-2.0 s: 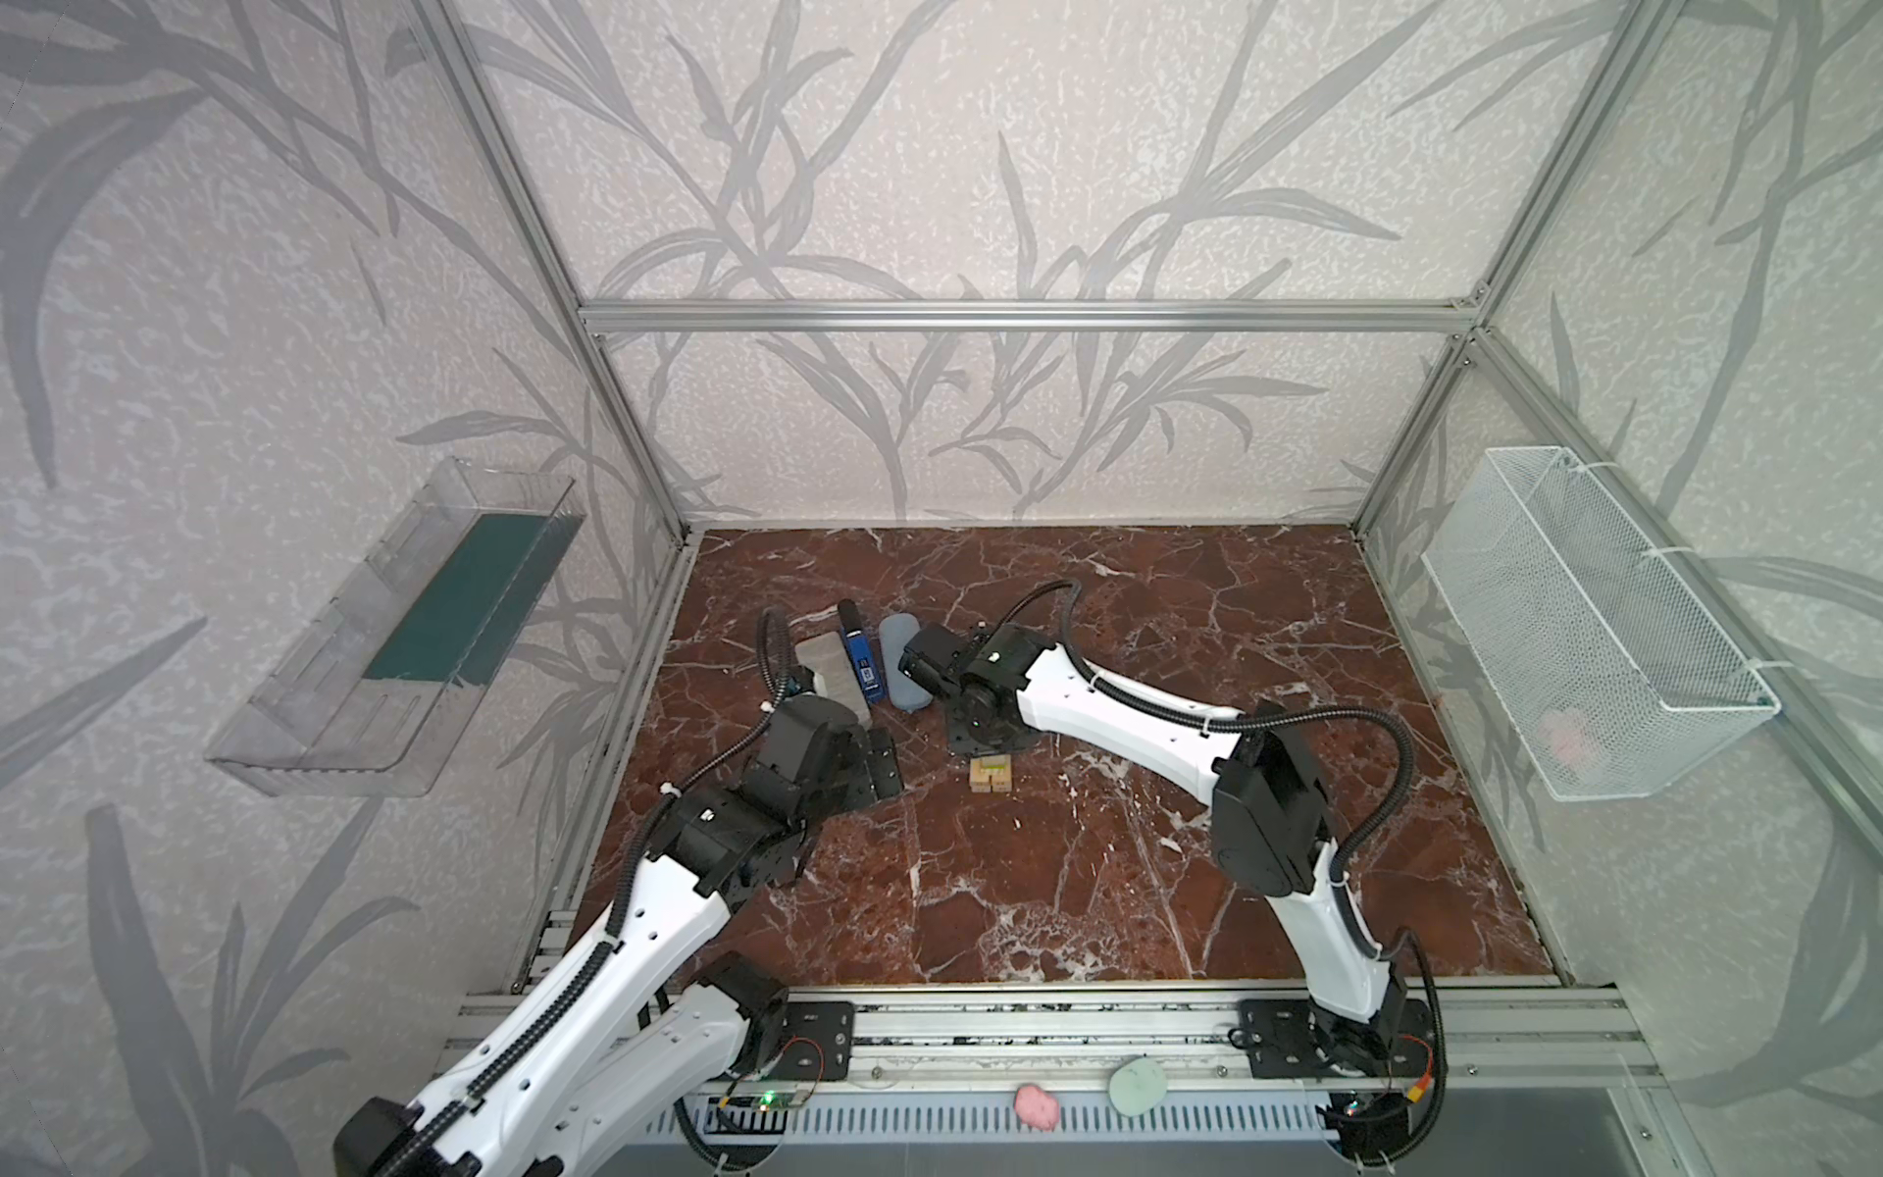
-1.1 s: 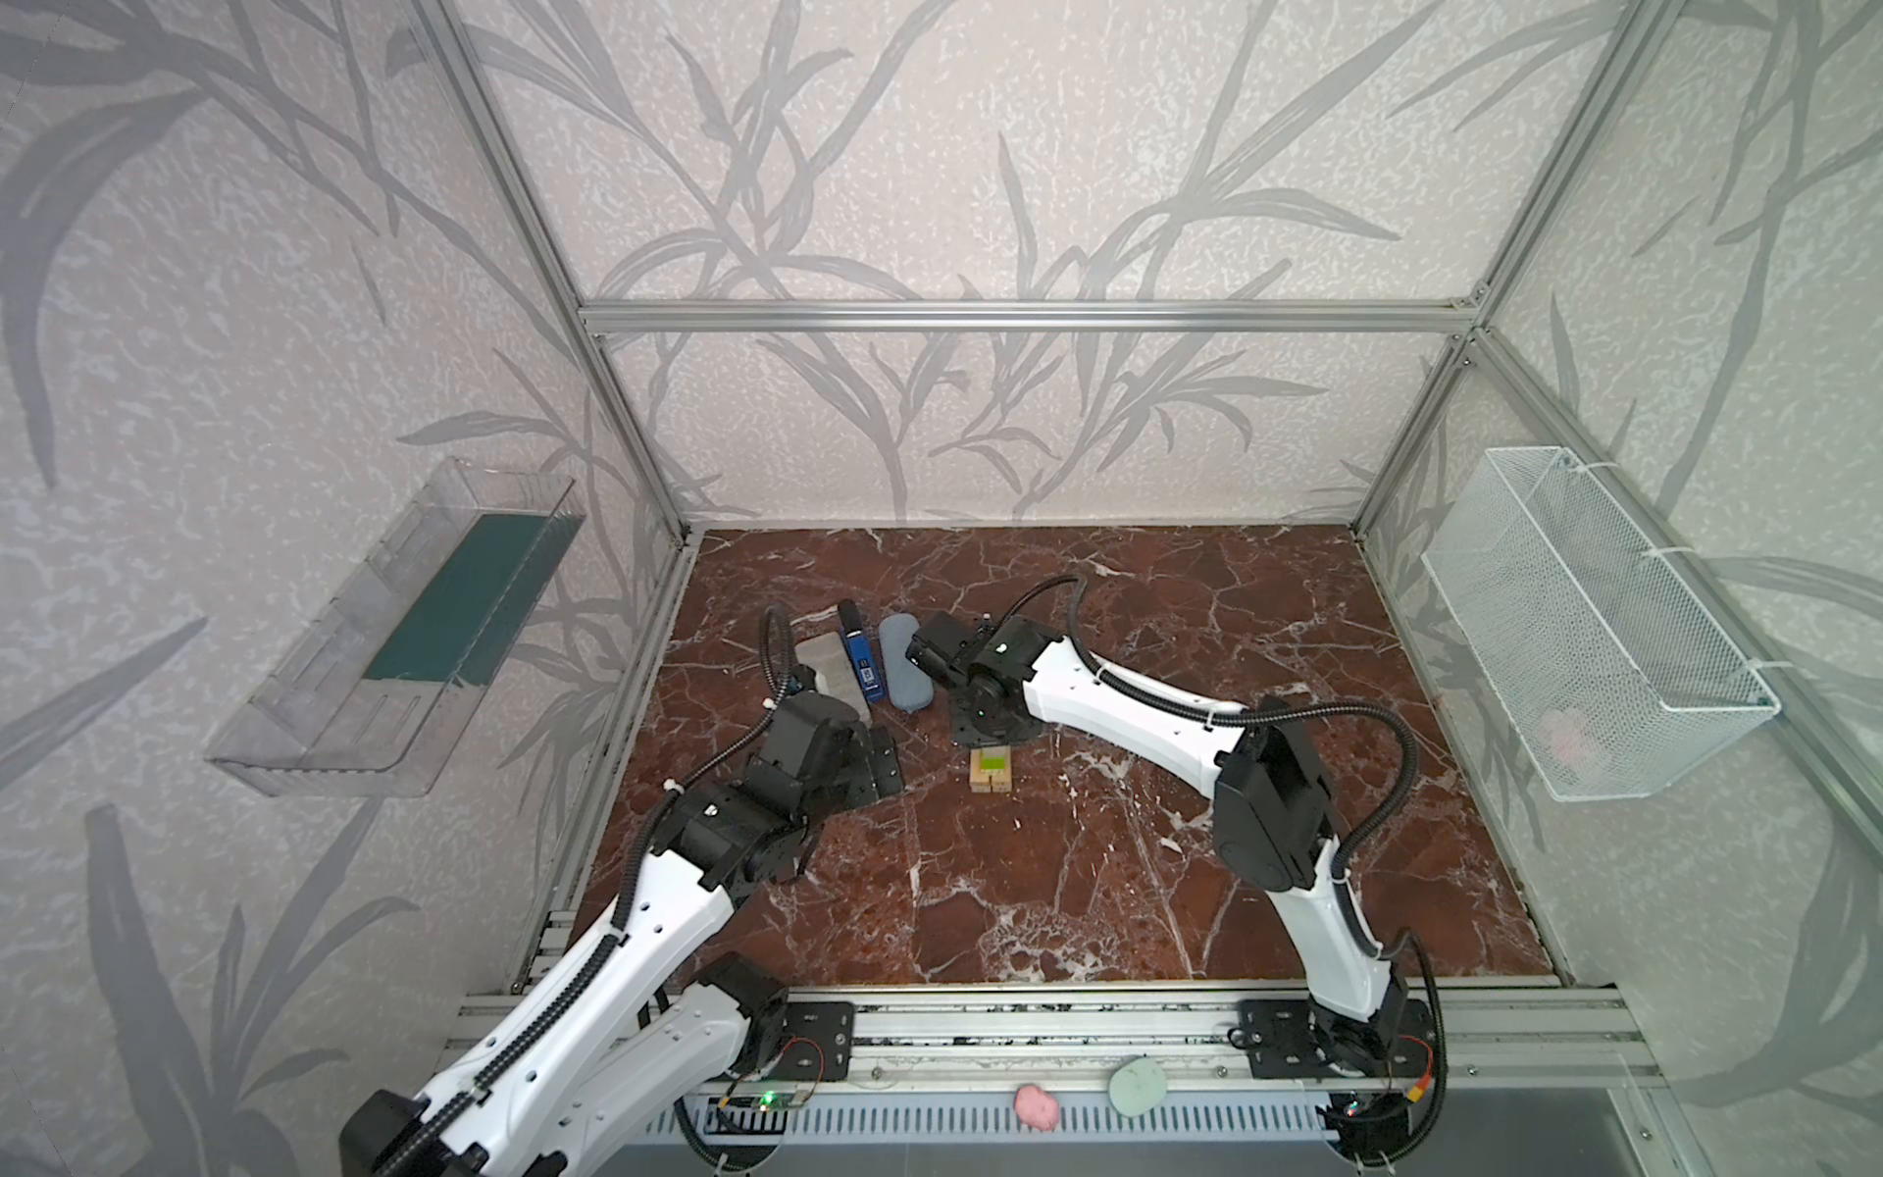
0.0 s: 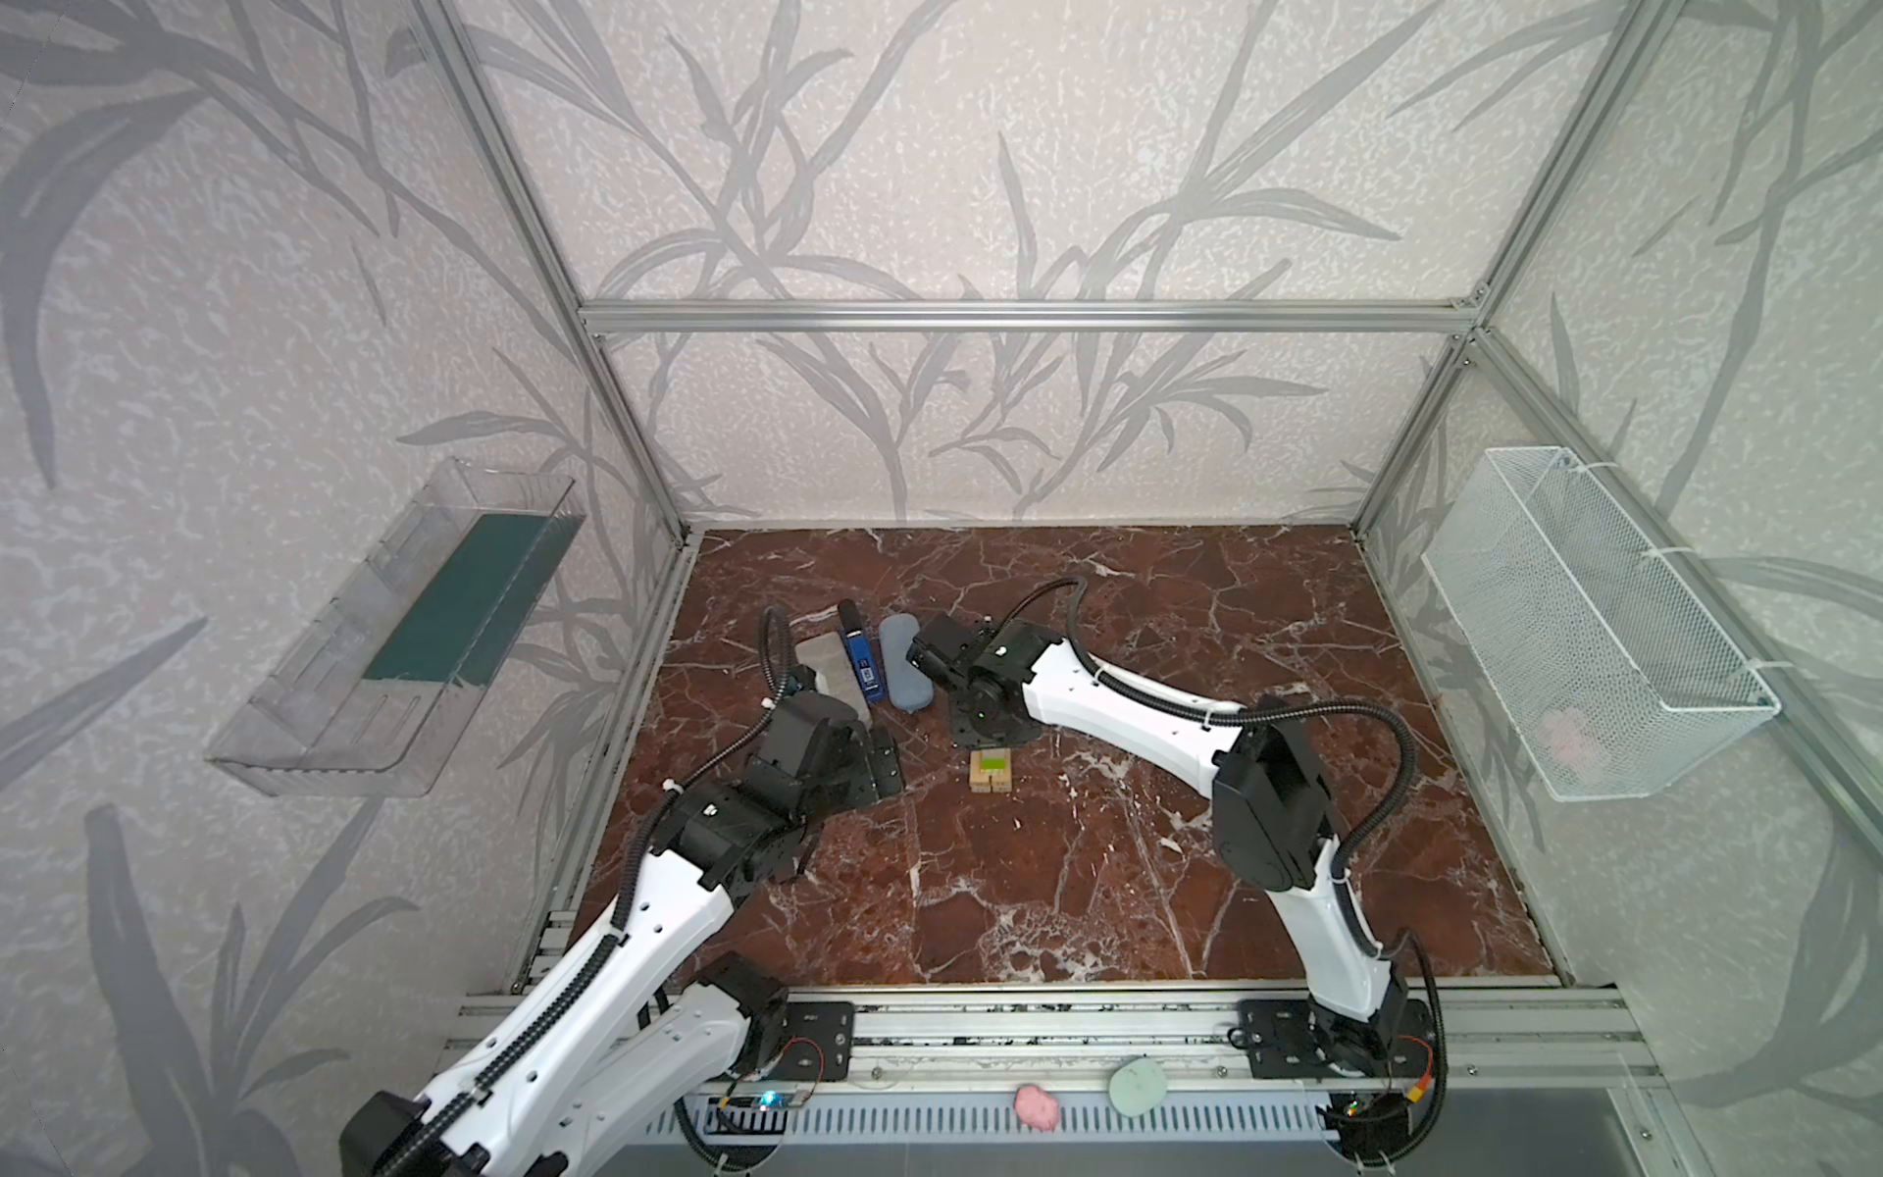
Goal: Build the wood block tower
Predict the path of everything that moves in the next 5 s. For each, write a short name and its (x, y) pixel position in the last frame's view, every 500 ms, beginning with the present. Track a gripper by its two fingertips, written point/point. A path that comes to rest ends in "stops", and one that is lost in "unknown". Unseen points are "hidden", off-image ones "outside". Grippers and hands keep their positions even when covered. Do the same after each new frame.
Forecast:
robot's left gripper: (818, 769)/(893, 747) (817, 769)/(892, 746) (817, 769)/(892, 746) (817, 769)/(892, 746) (817, 769)/(892, 746) (824, 764)/(899, 742) (866, 762)/(937, 747) (910, 751)/(983, 748) (913, 737)/(987, 734) stops
robot's right gripper: (980, 730)/(1003, 729) (980, 730)/(1004, 729) (981, 729)/(1004, 728) (977, 732)/(1010, 732) (973, 732)/(1006, 732) (970, 716)/(1026, 715) (1070, 692)/(1133, 698) (1109, 703)/(1170, 717) (1097, 714)/(1155, 726) (1090, 707)/(1133, 715) (1093, 717)/(1126, 717)

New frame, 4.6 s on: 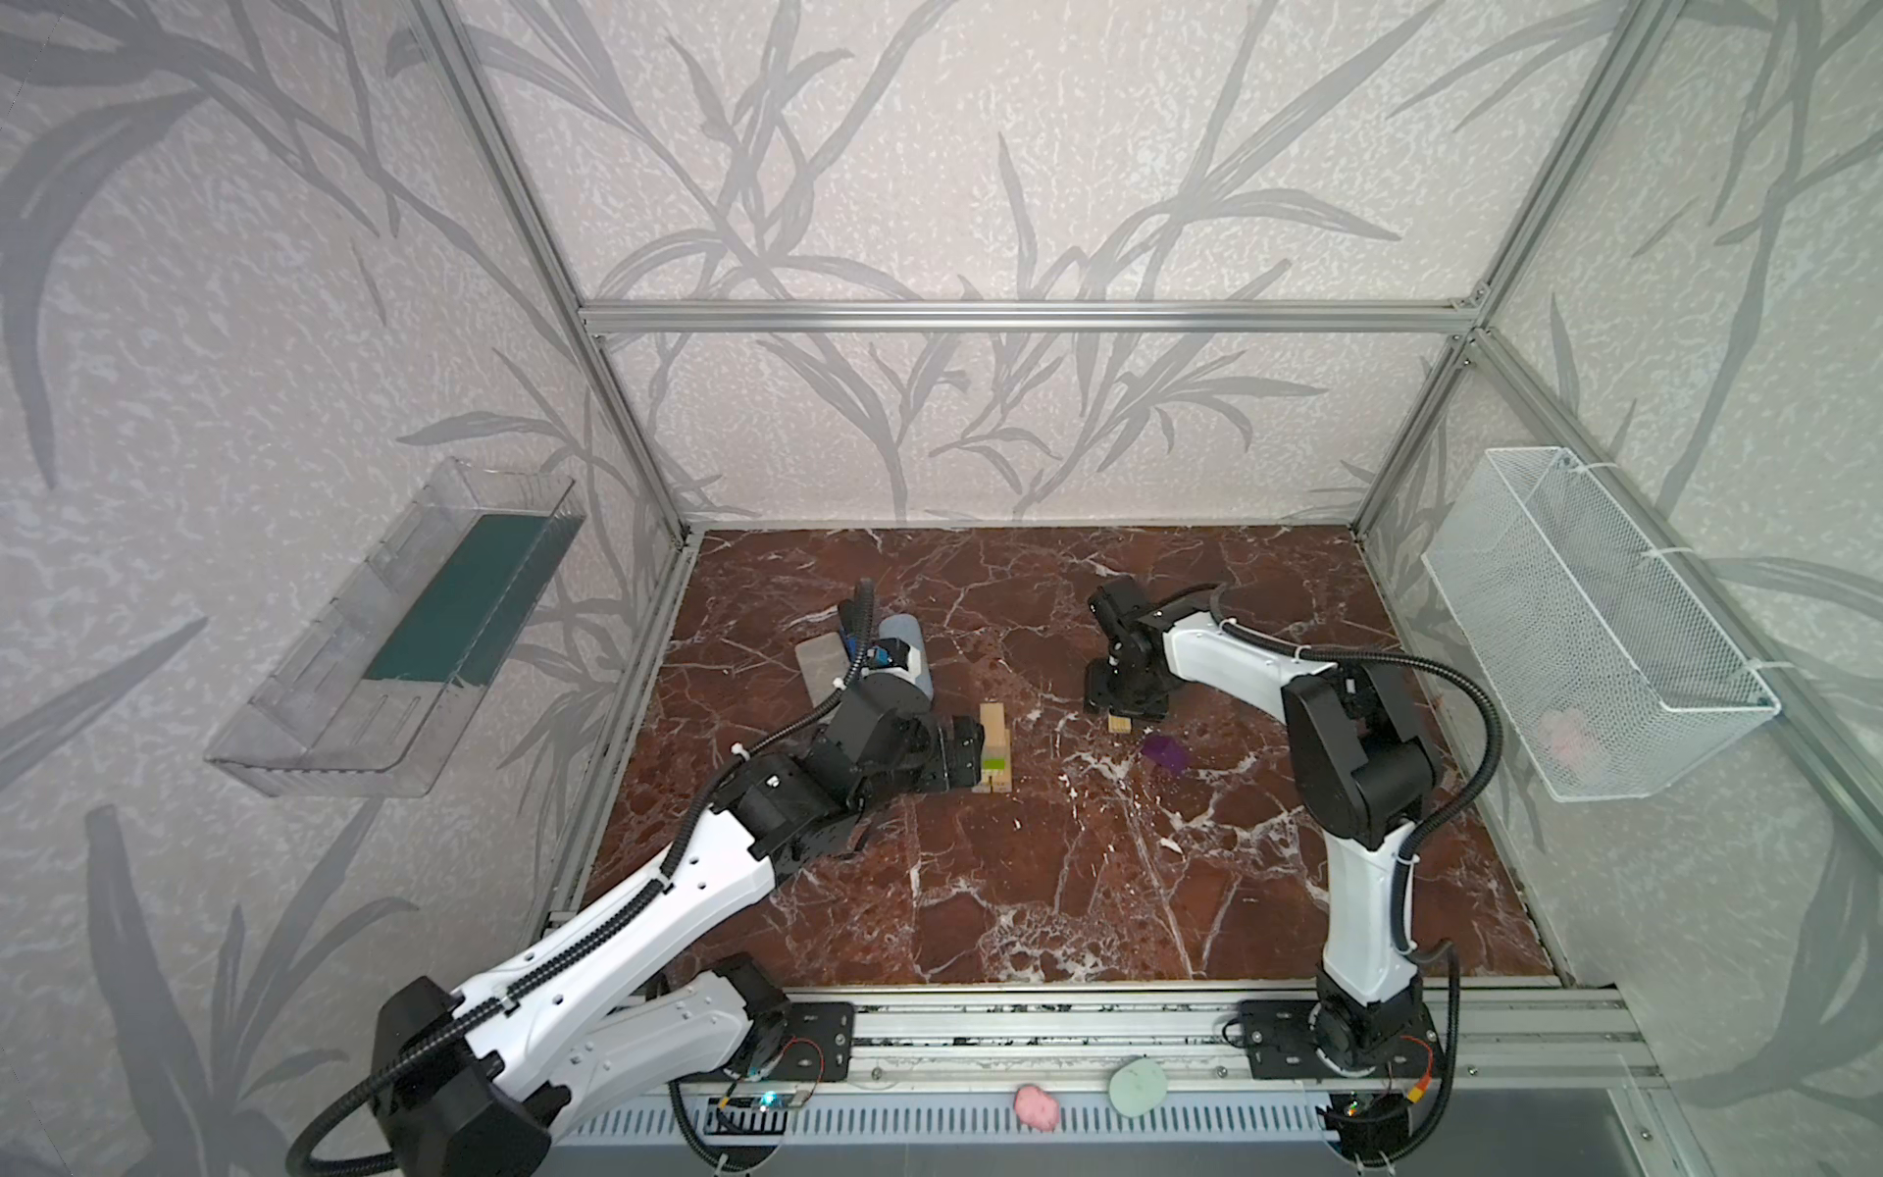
small yellowish wooden block: (1118, 721) (1115, 719) (1112, 718) (1112, 718) (1109, 725) (1095, 733) (1077, 739) hidden hidden hidden hidden
robot's left gripper: (906, 737)/(981, 733) (903, 735)/(979, 733) (902, 734)/(978, 733) (902, 734)/(978, 734) (902, 735)/(978, 735) (896, 752)/(970, 752) (854, 766)/(931, 760) (835, 773)/(913, 764) stops
robot's right gripper: (1086, 709)/(1126, 715) (1096, 716)/(1128, 717) (1097, 713)/(1124, 714) (1097, 710)/(1119, 711) (1103, 719)/(1124, 719) (1086, 724)/(1109, 723) (1024, 718)/(1049, 717) (982, 720)/(1006, 719) stops

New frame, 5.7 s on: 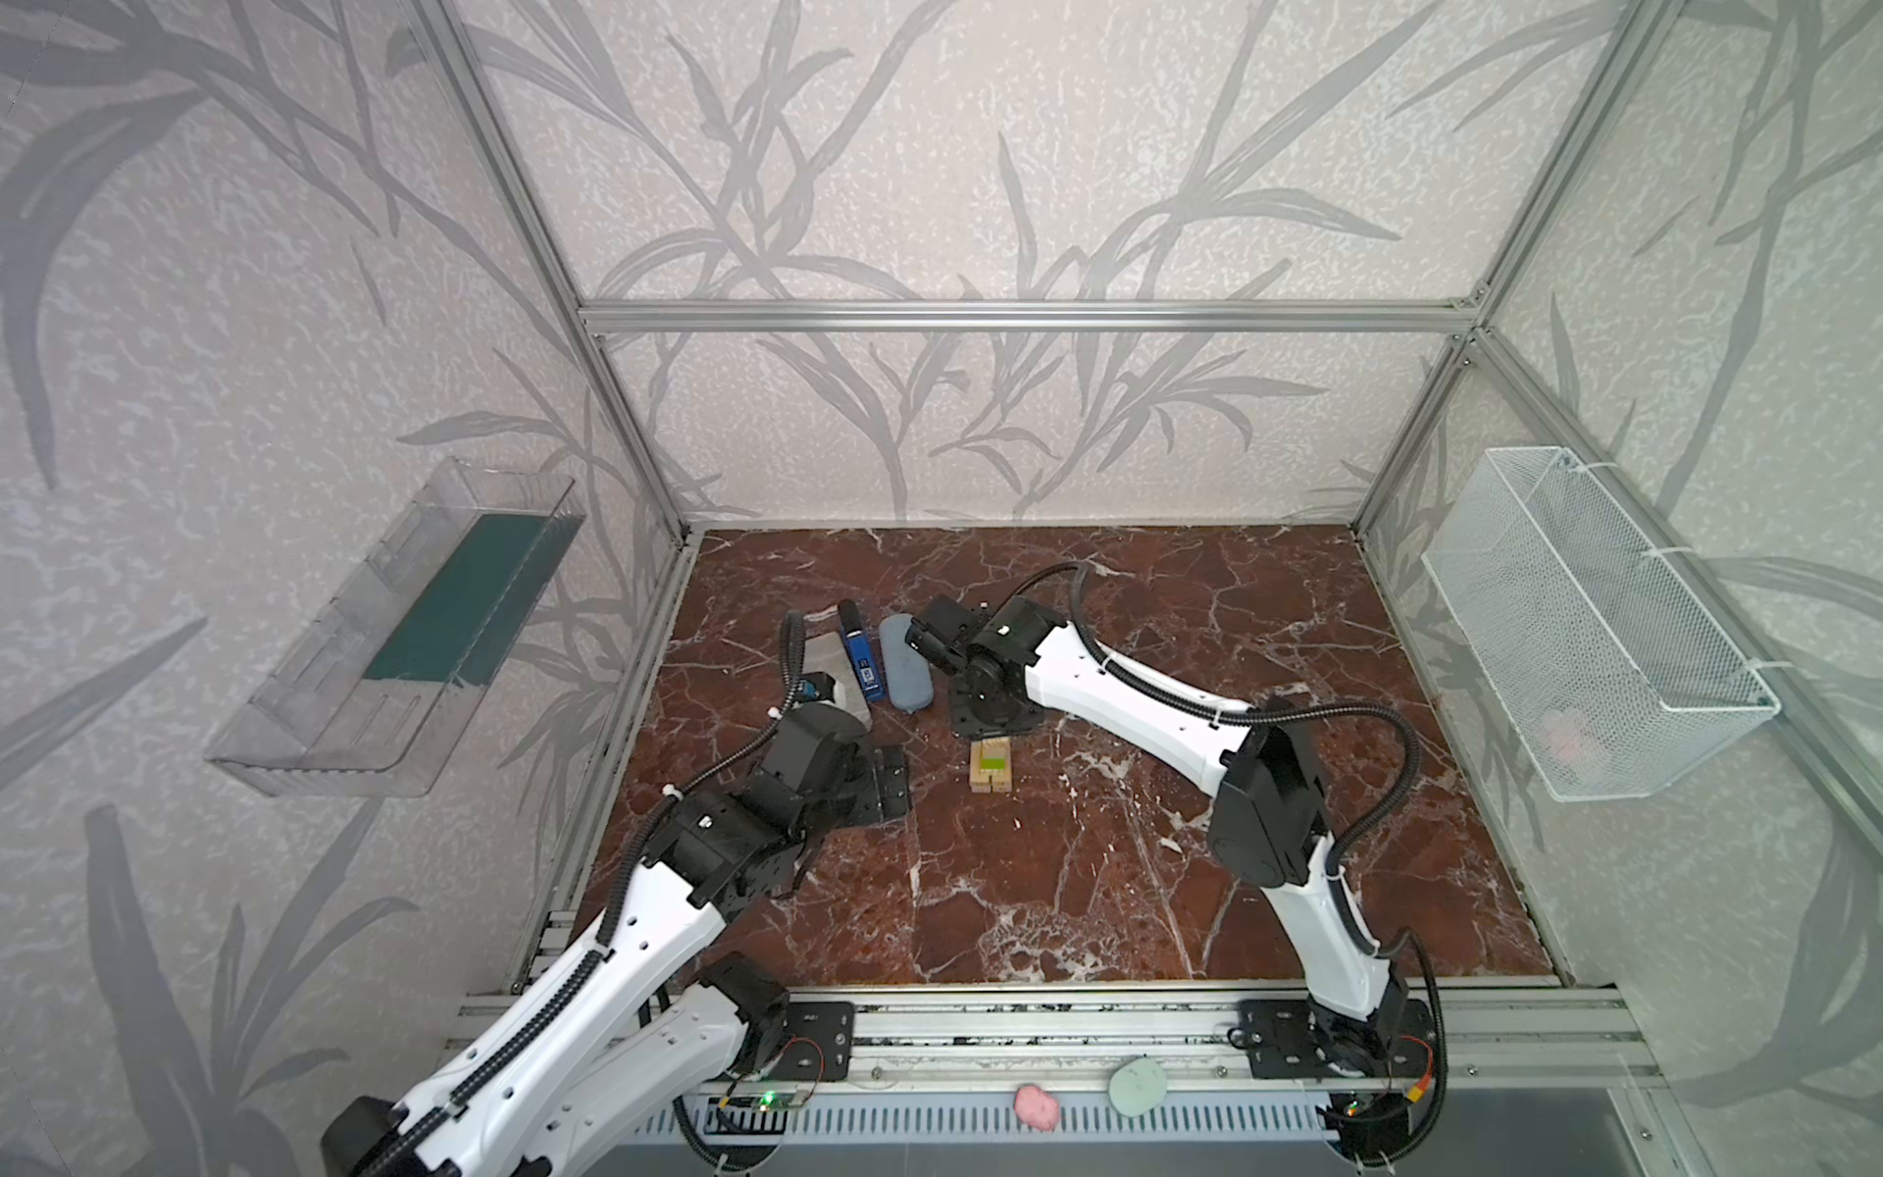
robot's left gripper: (826, 775)/(904, 763) (827, 776)/(905, 764) (829, 775)/(906, 762) (829, 775)/(907, 762) (831, 774)/(908, 762) (832, 775)/(909, 762) (833, 776)/(909, 762) (833, 776)/(909, 762) (837, 777)/(913, 764) (860, 764)/(934, 754) (903, 766)/(978, 763)
robot's right gripper: (977, 724)/(1005, 721) (976, 721)/(1009, 718) (978, 716)/(1005, 714) (980, 715)/(1004, 713) (974, 717)/(1006, 715) (972, 727)/(1010, 725) (967, 730)/(1008, 730) (966, 732)/(1007, 732) (966, 734)/(1009, 734) (1016, 702)/(1071, 703) (1121, 710)/(1177, 719)

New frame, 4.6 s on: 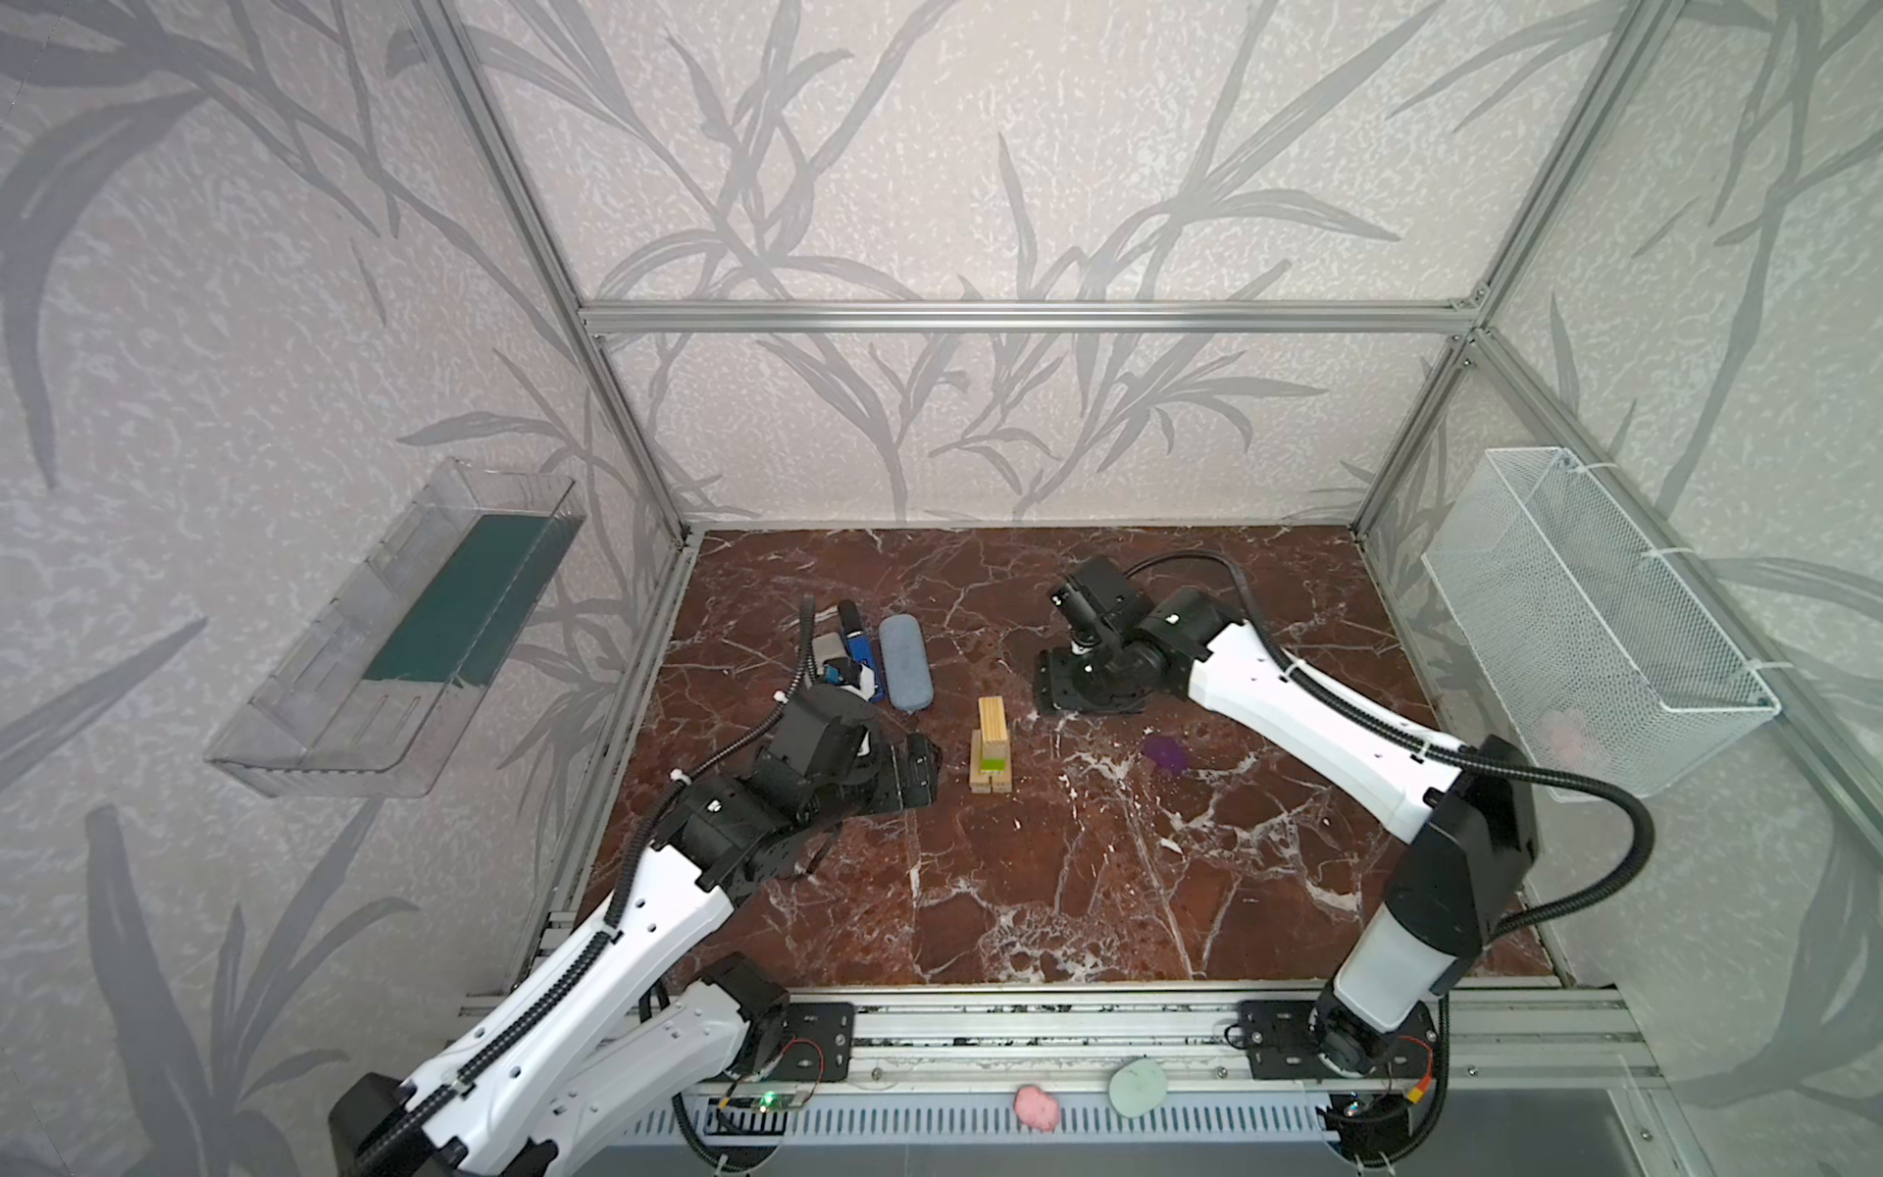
purple block: (1165, 753) (1165, 753) (1165, 753) (1157, 759) (1138, 771) (1136, 771) (1136, 770) (1133, 762) (1095, 724) (1037, 723) (997, 721)
robot's left gripper: (866, 764)/(940, 755) (906, 766)/(981, 763) (906, 763)/(982, 759) (898, 758)/(975, 754) (894, 755)/(971, 751) (891, 754)/(968, 752) (890, 753)/(967, 752) (887, 753)/(965, 751) (847, 766)/(925, 756) (835, 784)/(911, 771) (829, 785)/(904, 771)
robot's right gripper: (1036, 696)/(1092, 697) (1125, 707)/(1179, 717) (1111, 717)/(1162, 727) (1114, 752)/(1167, 754) (1107, 769)/(1157, 770) (1113, 765)/(1148, 767) (1120, 763)/(1143, 763) (1121, 754)/(1144, 754) (1079, 716)/(1104, 716) (1009, 714)/(1034, 712) (980, 715)/(1005, 712)

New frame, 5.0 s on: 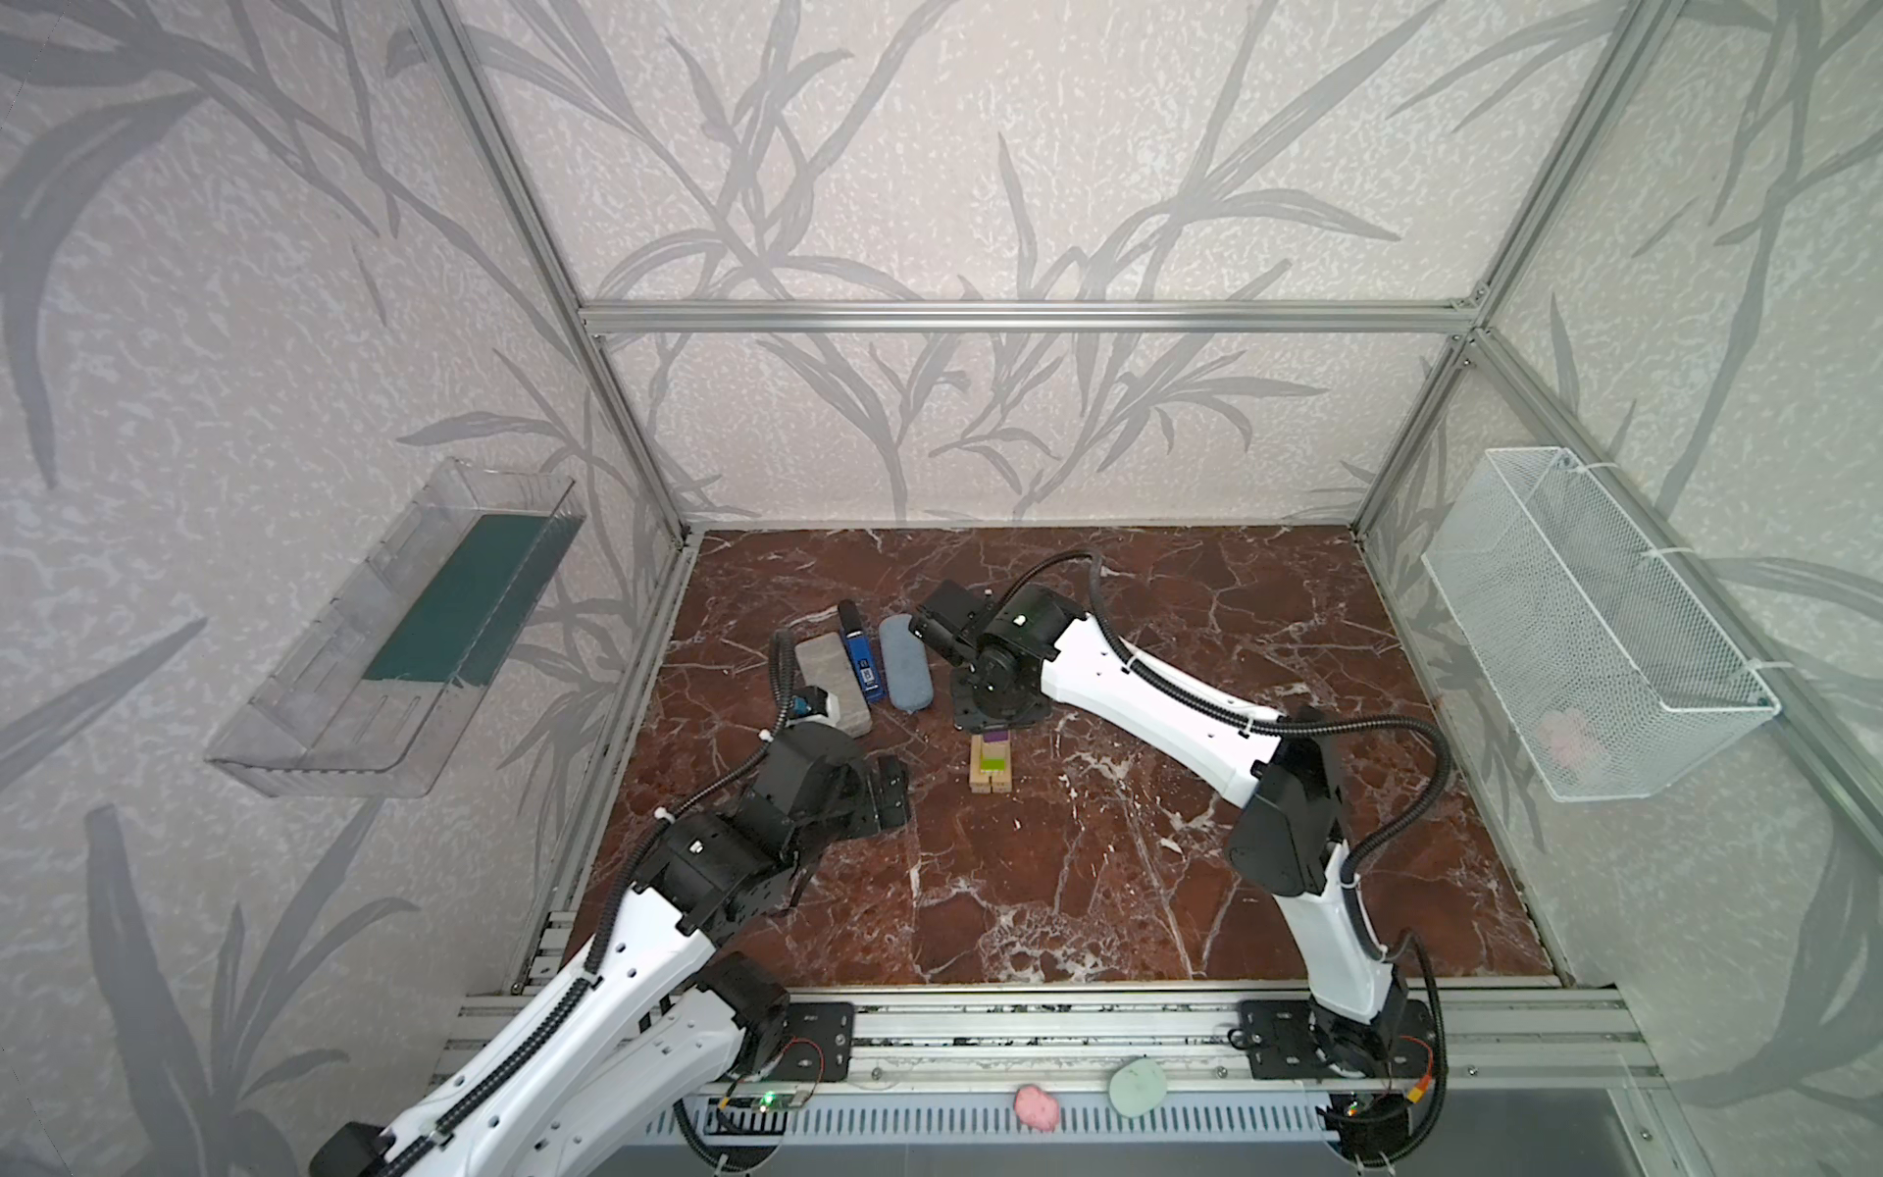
robot's right gripper: (980, 715)/(1005, 713) (980, 713)/(1005, 710) (980, 719)/(1005, 716) (981, 718)/(1006, 715) (983, 715)/(1008, 712) (983, 713)/(1008, 710) (982, 714)/(1007, 711) (976, 717)/(1011, 714) (978, 718)/(1006, 715) (973, 717)/(1010, 714) (967, 697)/(1047, 682)

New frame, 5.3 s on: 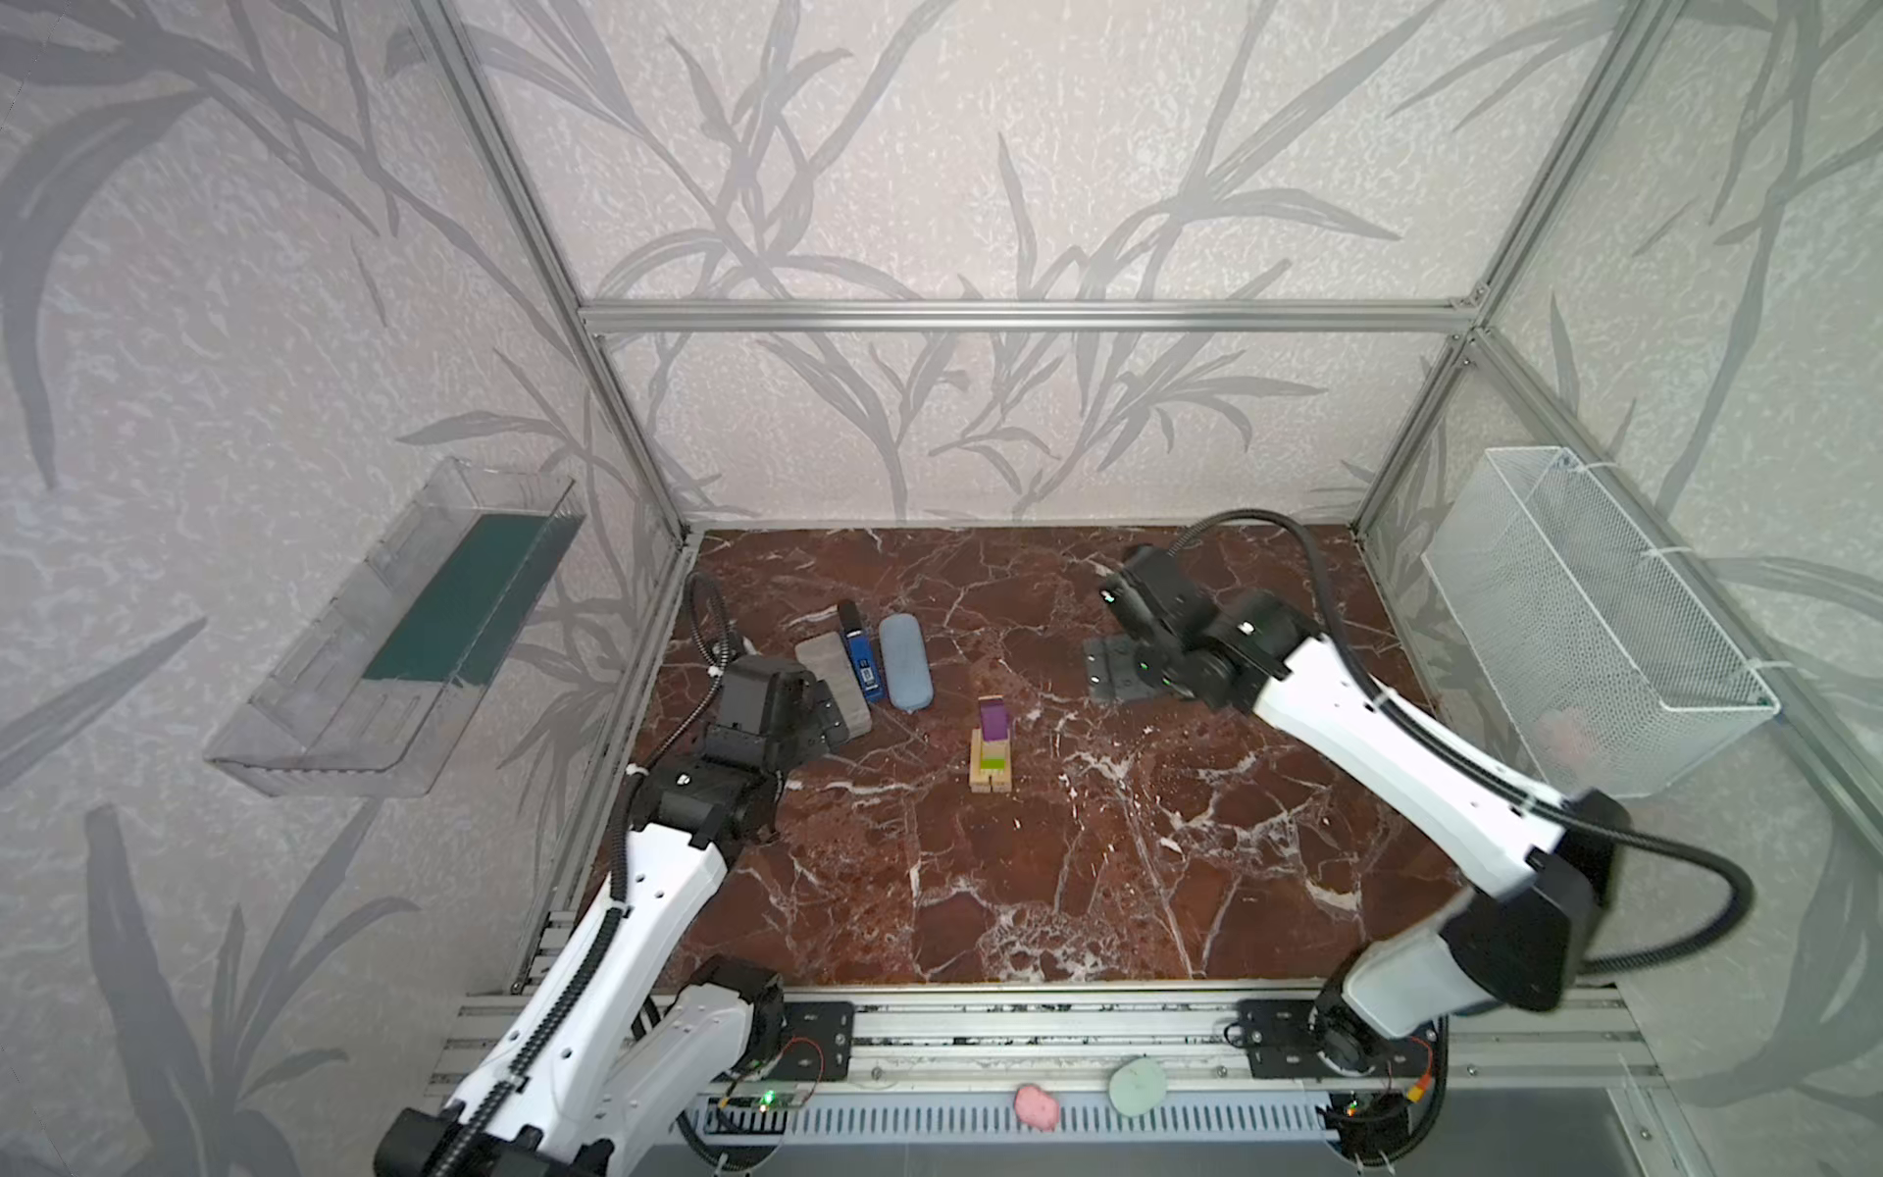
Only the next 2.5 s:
robot's left gripper: (742, 734)/(818, 699) (692, 738)/(761, 705) (733, 711)/(802, 697) (730, 691)/(800, 677) stops
robot's right gripper: (1101, 665)/(1183, 652) (1241, 702)/(1319, 708) (1202, 711)/(1271, 702) (1204, 691)/(1274, 683) stops

